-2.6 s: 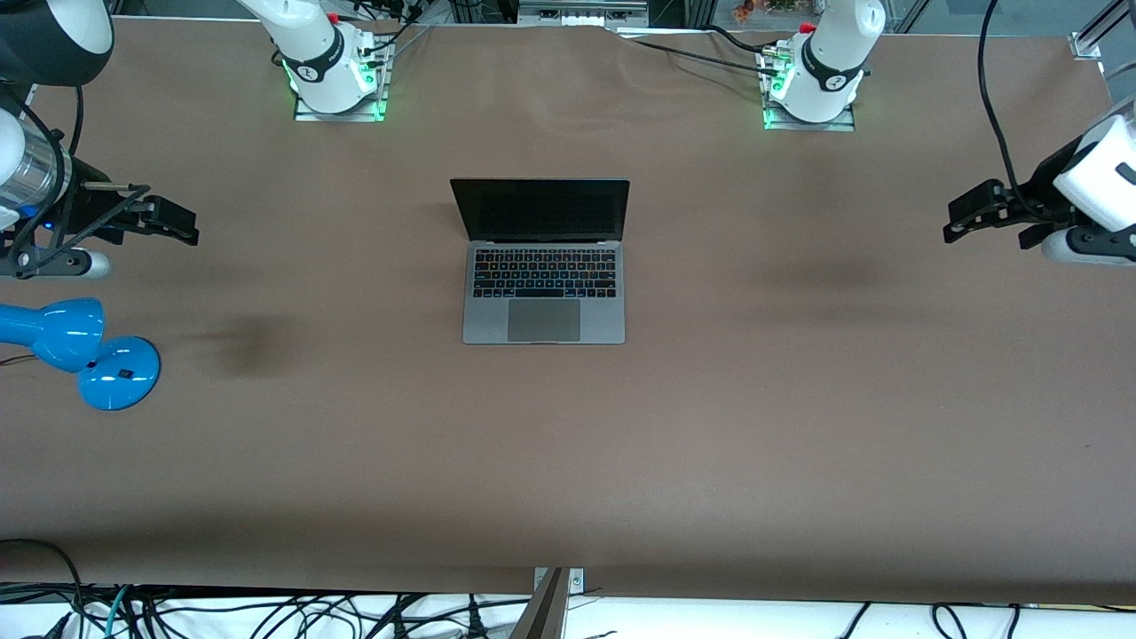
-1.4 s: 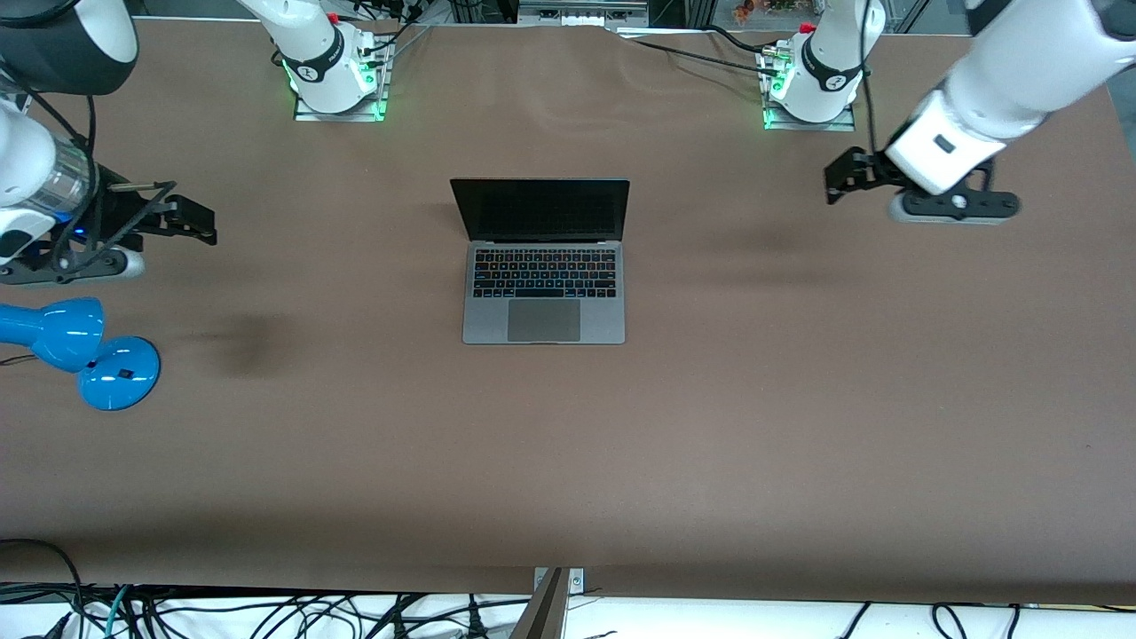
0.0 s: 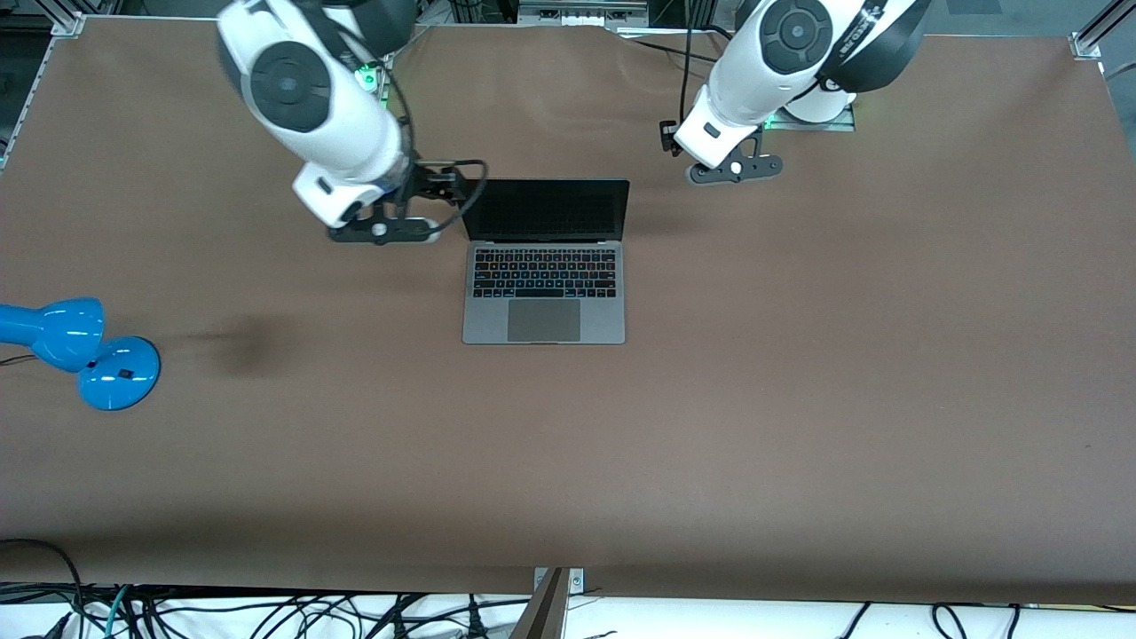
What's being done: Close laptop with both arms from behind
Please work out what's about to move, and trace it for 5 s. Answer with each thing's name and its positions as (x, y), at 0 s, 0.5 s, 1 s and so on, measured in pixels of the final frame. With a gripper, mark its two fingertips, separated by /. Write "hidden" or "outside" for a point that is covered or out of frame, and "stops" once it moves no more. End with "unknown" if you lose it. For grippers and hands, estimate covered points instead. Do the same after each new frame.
grey laptop: (543, 261) (543, 261) (543, 261) (543, 261) (543, 263) (543, 269) (543, 277) (543, 288) stops
robot's left gripper: (674, 151)/(706, 147) (660, 151)/(660, 151) (628, 167)/(629, 167) (619, 171)/(620, 171) (615, 181)/(615, 181) (615, 193)/(615, 193) (619, 208)/(619, 208) (621, 222)/(622, 222) (624, 239)/(624, 239) (628, 265)/(629, 264) (626, 283)/(626, 283)
robot's right gripper: (400, 201)/(452, 200) (450, 190)/(465, 190) (475, 170)/(477, 170) (479, 154)/(480, 154) (475, 160)/(477, 160) (476, 184)/(478, 183) (476, 205)/(478, 205) (472, 230)/(473, 230) (471, 251)/(473, 251) (465, 273)/(467, 272) (465, 288)/(467, 288)

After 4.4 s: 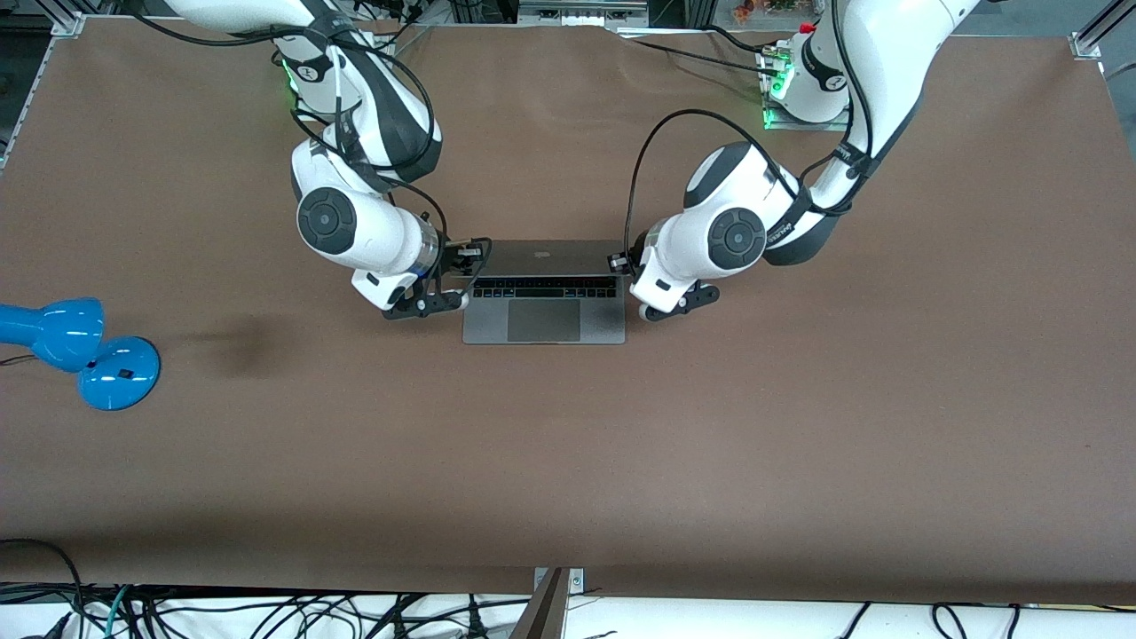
robot's left gripper: (628, 257)/(628, 257) (626, 279)/(626, 279) (622, 291)/(623, 291) (624, 302)/(624, 302) (623, 307)/(623, 307) (623, 313)/(623, 313) (623, 316)/(624, 316) (619, 321)/(629, 317) (620, 326)/(660, 313) (678, 302)/(730, 292) (744, 269)/(803, 263)
robot's right gripper: (466, 267)/(468, 267) (466, 284)/(468, 284) (468, 299)/(469, 298) (468, 317)/(470, 317) (469, 327)/(471, 327) (473, 336)/(474, 335) (475, 340)/(477, 340) (476, 346)/(479, 345) (435, 344)/(462, 334) (312, 299)/(366, 286) (193, 265)/(258, 259)

